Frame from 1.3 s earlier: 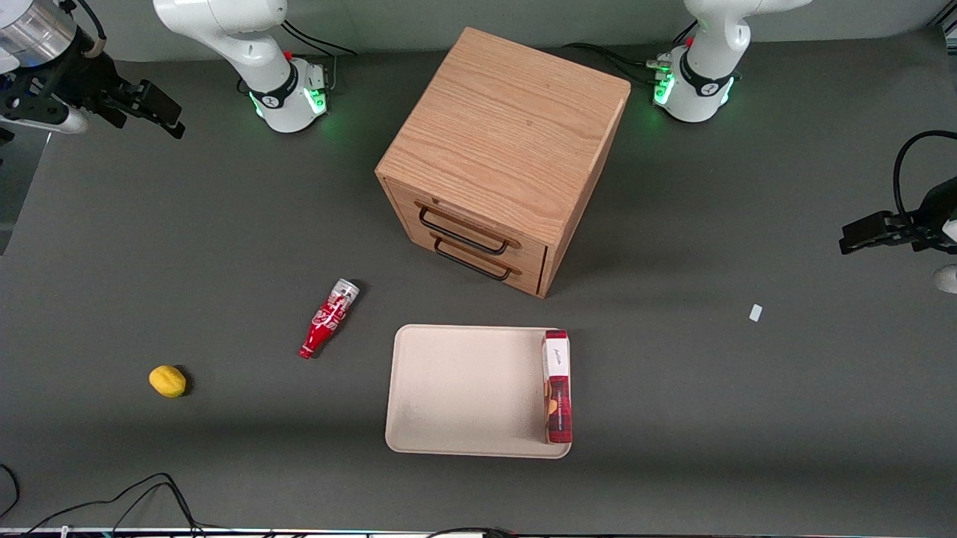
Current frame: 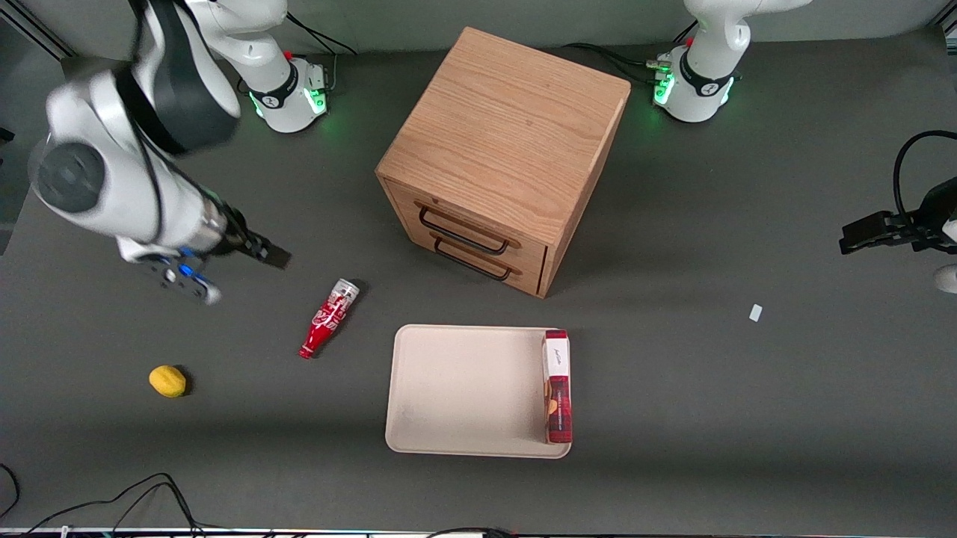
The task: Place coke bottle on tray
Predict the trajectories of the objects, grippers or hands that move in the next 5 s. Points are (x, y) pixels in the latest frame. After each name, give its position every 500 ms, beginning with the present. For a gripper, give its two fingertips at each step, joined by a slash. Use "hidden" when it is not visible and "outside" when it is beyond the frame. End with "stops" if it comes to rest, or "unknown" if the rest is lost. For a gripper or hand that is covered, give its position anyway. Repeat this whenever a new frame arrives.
red coke bottle: (329, 317) (329, 316) (328, 316) (328, 315) (313, 322) (323, 330) (359, 341) (395, 355) (407, 359) stops
left gripper: (284, 266)/(289, 257) (303, 284)/(299, 272) (322, 301)/(310, 288) (340, 319)/(321, 303) (329, 322)/(311, 310) (344, 324)/(320, 316) (380, 333)/(354, 328) (413, 348)/(388, 345) (427, 355)/(396, 351) (413, 353)/(382, 347) (327, 310)/(318, 300)

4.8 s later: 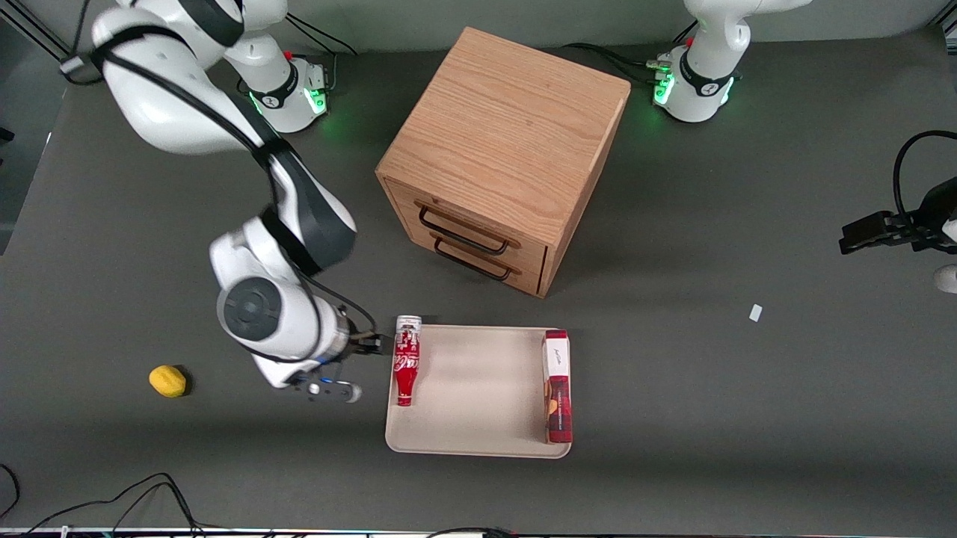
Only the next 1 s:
left gripper: (383, 347)/(363, 338) (267, 269)/(268, 259) (154, 157)/(151, 143)

